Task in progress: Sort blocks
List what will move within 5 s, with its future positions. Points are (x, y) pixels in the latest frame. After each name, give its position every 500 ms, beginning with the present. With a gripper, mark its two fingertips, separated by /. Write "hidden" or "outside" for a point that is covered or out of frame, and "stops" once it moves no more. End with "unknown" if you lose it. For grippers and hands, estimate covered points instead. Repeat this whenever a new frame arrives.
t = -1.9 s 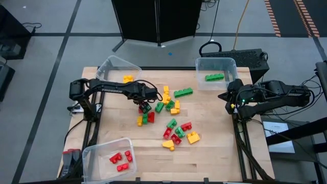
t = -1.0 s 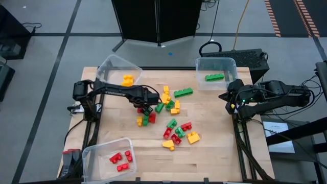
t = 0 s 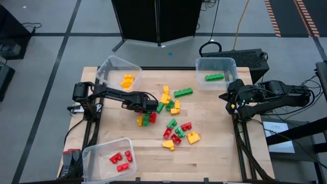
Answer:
red block: (141, 109) (142, 109) hidden hidden hidden hidden (128, 165) stops
robot's left gripper: (134, 107)/(142, 108) (139, 108)/(142, 108) (143, 108)/(144, 108) (146, 117)/(146, 118) (119, 156)/(119, 157) (112, 159)/(115, 164) (138, 123)/(143, 127) (140, 113)/(141, 119) (139, 113)/(139, 119) (141, 111)/(140, 120) (141, 115)/(141, 124)

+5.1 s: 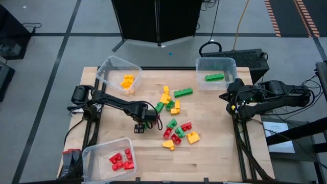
robot's left gripper: (141, 116)/(141, 125) (140, 119)/(140, 124) (141, 118)/(141, 122) (140, 117)/(141, 121) (135, 120)/(135, 124) (136, 110)/(139, 116) (137, 113)/(140, 123) (136, 117)/(137, 127) (136, 119)/(137, 128) (137, 122)/(138, 129) (138, 123)/(139, 127)

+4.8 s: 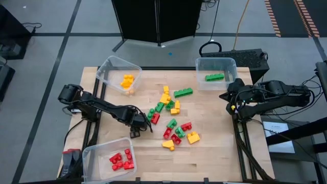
robot's left gripper: (137, 123)/(137, 127) (138, 123)/(139, 125) (140, 119)/(140, 120) (136, 115)/(140, 119) (133, 115)/(139, 117) (135, 119)/(141, 122) (138, 122)/(144, 124) (141, 124)/(142, 124) (146, 123)/(146, 123) (143, 110)/(143, 110) (135, 88)/(136, 88)

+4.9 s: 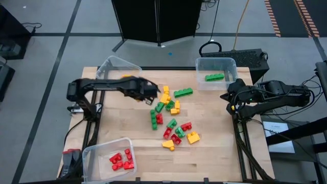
robot's left gripper: (140, 94)/(140, 95) (118, 69)/(119, 69) (114, 68)/(117, 69) (125, 68)/(131, 71) (153, 74)/(154, 77) (160, 77)/(155, 83) (146, 93)/(135, 100) (103, 119)/(88, 126) (106, 126)/(91, 131) (116, 128)/(101, 134) (152, 124)/(144, 131)

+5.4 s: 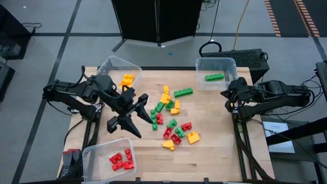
long green block: (183, 93) (183, 93) (183, 93) (183, 93) (183, 93) (183, 93) (183, 93) (184, 93) (186, 95) (189, 97) (191, 97)
robot's left gripper: (152, 124)/(144, 131) (149, 88)/(153, 93) (155, 77)/(160, 81) (177, 85)/(181, 90) (182, 87)/(185, 94) (181, 78)/(184, 87) (181, 81)/(184, 90) (181, 84)/(184, 93) (182, 91)/(184, 99) (183, 95)/(184, 98) (187, 96)/(187, 96)

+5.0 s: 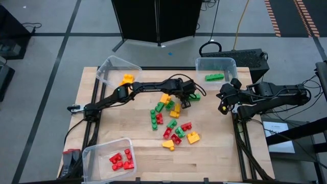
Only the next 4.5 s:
long green block: (191, 98) (193, 96) (196, 87) (205, 68) (211, 66) (213, 69) (211, 78) stops
robot's left gripper: (187, 96)/(187, 96) (189, 93)/(189, 93) (191, 86)/(191, 86) (199, 66)/(199, 66) (204, 67)/(204, 67) (207, 66)/(208, 68) (193, 70)/(195, 77) (170, 93)/(172, 99) (168, 97)/(169, 104) (171, 96)/(170, 102)

